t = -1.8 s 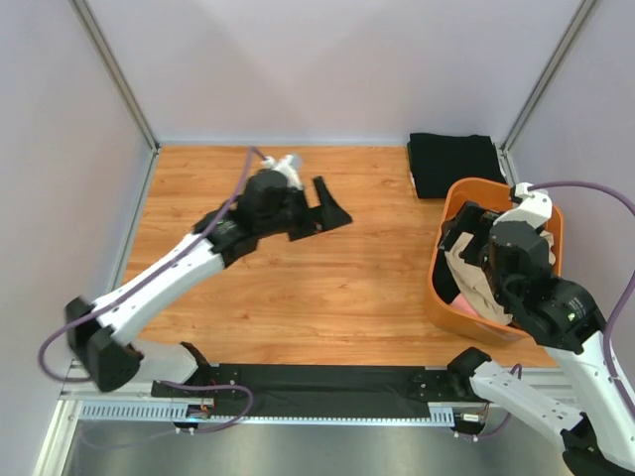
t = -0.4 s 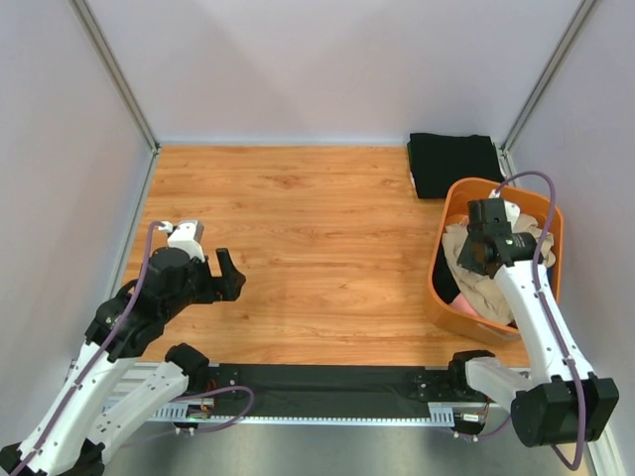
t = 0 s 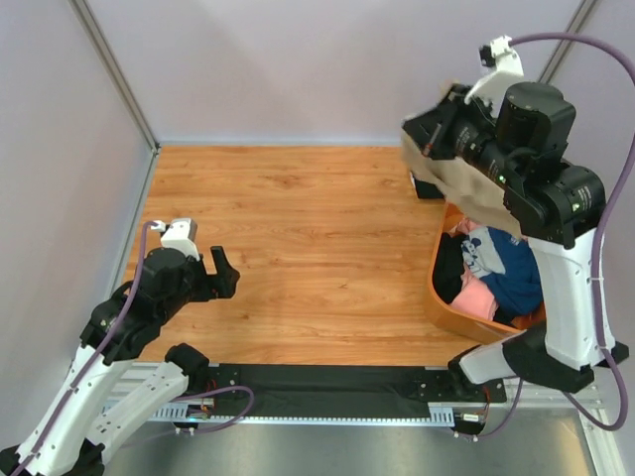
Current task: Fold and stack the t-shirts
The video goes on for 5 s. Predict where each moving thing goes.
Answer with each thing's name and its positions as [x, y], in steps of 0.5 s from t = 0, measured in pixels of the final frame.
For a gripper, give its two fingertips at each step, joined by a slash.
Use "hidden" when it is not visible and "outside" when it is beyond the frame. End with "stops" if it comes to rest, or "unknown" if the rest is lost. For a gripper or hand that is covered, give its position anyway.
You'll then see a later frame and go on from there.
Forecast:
beige t-shirt: [471, 176] [325, 232] [275, 252] [275, 252] [275, 252] [275, 252] [275, 252] [276, 253] stops
orange laundry basket with clothes: [495, 261] [495, 261] [501, 263] [543, 279] [550, 282] stops
robot's left gripper: [203, 274]/[238, 272] [187, 274]/[224, 271] [201, 278]/[237, 275] [200, 276]/[236, 268] [208, 303]/[234, 283] [218, 295]/[230, 283] [267, 257]/[267, 257] [258, 265]/[291, 266] [204, 256]/[236, 245] [208, 262]/[237, 249] [202, 262]/[231, 247]
robot's right gripper: [411, 123]/[411, 123] [379, 193]/[418, 197] [383, 259]/[415, 272] [406, 263]/[436, 281] [363, 265]/[397, 268] [366, 274]/[399, 275] [388, 268]/[424, 271] [390, 264]/[425, 269] [337, 263]/[363, 266] [330, 270]/[348, 273] [344, 273]/[344, 273]

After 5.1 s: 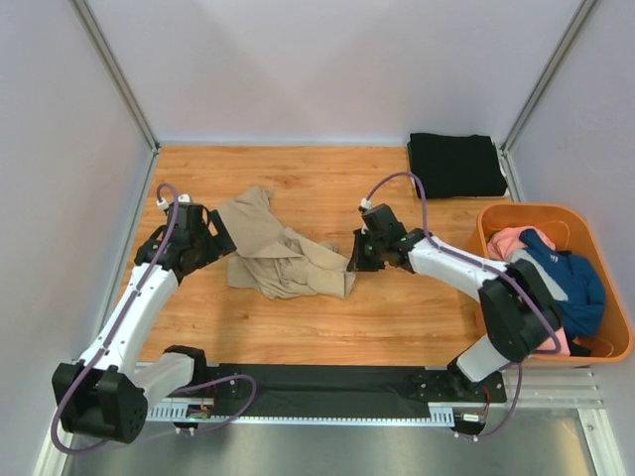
beige t-shirt: [281, 253] [297, 253] [302, 253] [306, 254] [310, 254] [309, 250] [303, 233] [340, 280] [331, 270] [330, 262] [330, 260]
robot's left gripper: [202, 261]/[231, 246] [197, 250]/[223, 232] [207, 223]/[227, 208] [217, 215]/[225, 209] [224, 218]/[224, 218] [203, 195]/[203, 195] [102, 160]/[102, 160] [86, 163]/[86, 163] [179, 180]/[193, 172] [186, 215]/[205, 207] [204, 261]/[220, 255]
robot's right gripper: [349, 268]/[349, 268] [392, 260]/[392, 260] [399, 269]/[399, 269] [405, 265]/[405, 265] [412, 261]/[412, 261] [413, 230]/[413, 230] [493, 201]/[493, 201] [549, 158]/[549, 158] [380, 157]/[410, 168] [370, 162]/[397, 174] [355, 175]/[373, 183]

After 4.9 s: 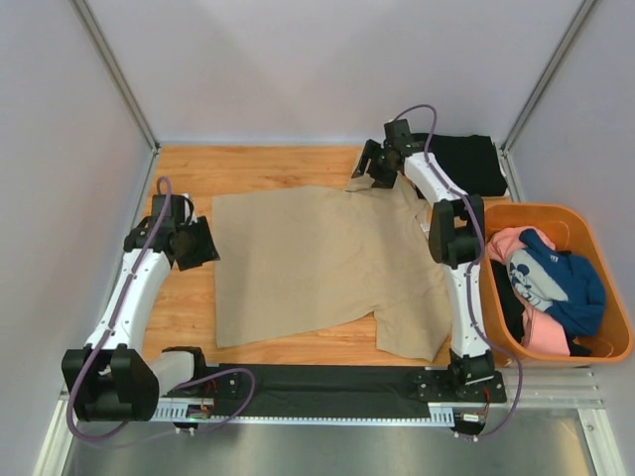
beige t-shirt: [330, 260] [330, 260] [330, 260] [330, 259] [330, 257] [323, 245] [313, 227] [309, 219] stops
robot's left gripper: [202, 262]/[219, 256] [211, 256]/[226, 251] [213, 255]/[227, 250] [216, 256]/[230, 251] [236, 255]/[248, 248] [229, 228]/[238, 223] [211, 198]/[222, 191] [174, 172]/[204, 156] [186, 279]/[213, 261] [180, 298]/[201, 274] [185, 306]/[203, 284]
robot's right gripper: [356, 177]/[374, 185] [356, 181]/[368, 187] [303, 152]/[315, 158] [343, 163]/[367, 171] [376, 206]/[406, 206] [368, 199]/[396, 200] [355, 165]/[379, 173] [371, 142]/[398, 155] [372, 258]/[401, 270] [376, 325]/[404, 335] [368, 324]/[372, 326]

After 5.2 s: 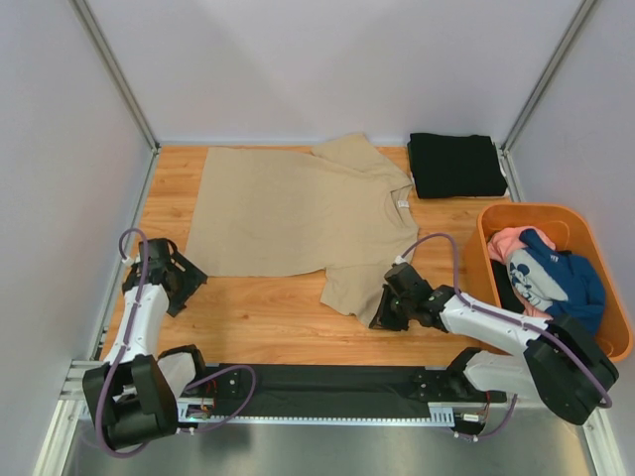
beige t-shirt: [309, 219] [309, 219] [309, 219] [309, 219] [309, 218] [308, 207] [306, 201] stops
robot's left gripper: [185, 305]/[203, 282] [181, 296]/[199, 274] [186, 278]/[190, 273] [188, 267]/[188, 267] [186, 259]/[186, 259] [187, 229]/[187, 229] [190, 219]/[190, 219] [189, 223]/[205, 207] [180, 253]/[198, 232] [189, 265]/[204, 244] [197, 244]/[197, 244]
robot's right gripper: [370, 326]/[371, 326] [370, 326]/[370, 326] [370, 326]/[370, 326] [382, 326]/[382, 326] [387, 296]/[387, 296] [392, 223]/[392, 223] [388, 191]/[388, 191] [383, 165]/[400, 173] [407, 216]/[426, 227] [403, 237]/[418, 246] [404, 235]/[404, 236]

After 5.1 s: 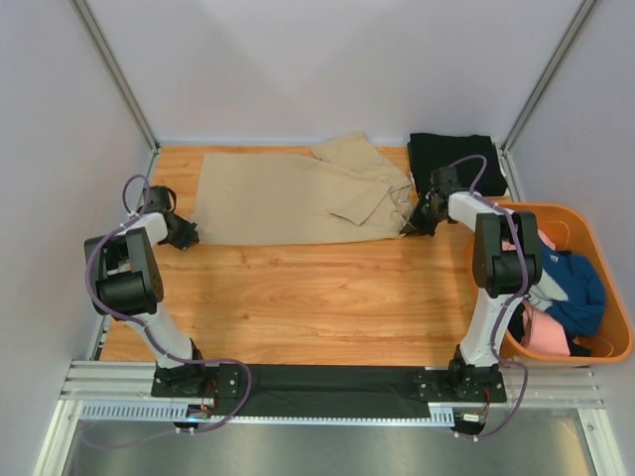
beige t-shirt: [306, 196] [307, 204] [310, 224] [313, 241] stops
robot's left gripper: [197, 240]/[197, 240] [173, 207]/[173, 207] [184, 283]/[184, 283] [165, 283]/[182, 253] [177, 265]/[201, 246] [191, 267]/[217, 253] [188, 265]/[214, 252] [174, 212]/[199, 200] [184, 202]/[205, 194] [192, 203]/[208, 196] [208, 197]/[208, 197]
robot's right gripper: [403, 232]/[403, 232] [416, 196]/[417, 196] [417, 283]/[417, 284] [409, 265]/[432, 283] [379, 159]/[404, 168] [362, 157]/[382, 166] [355, 154]/[367, 162] [360, 166]/[360, 166] [358, 167]/[358, 167] stops

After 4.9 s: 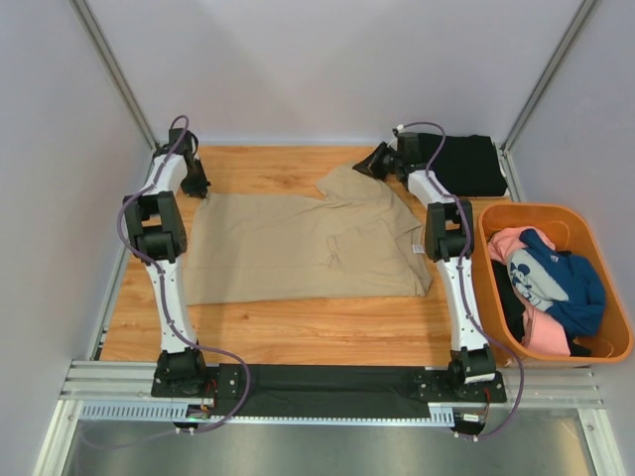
beige t-shirt: [313, 241] [313, 242] [311, 248] [310, 259] [310, 261] [310, 262] [307, 260] [292, 249] [304, 260] [315, 258] [316, 257]
robot's left gripper: [205, 197]/[205, 197] [206, 204]/[206, 204] [197, 221]/[197, 221] [191, 237]/[191, 237] [188, 242]/[188, 242] [160, 259]/[185, 243] [208, 264]/[232, 256] [222, 281]/[241, 273] [283, 316]/[302, 312] [333, 320]/[356, 317] [302, 288]/[329, 289]
robot's right gripper: [356, 168]/[356, 168] [360, 168]/[360, 168] [372, 191]/[372, 191] [384, 214]/[384, 214] [389, 228]/[389, 228] [396, 249]/[414, 261] [364, 259]/[384, 268] [350, 222]/[368, 229] [330, 191]/[347, 196] [321, 178]/[336, 183] [316, 151]/[337, 157]

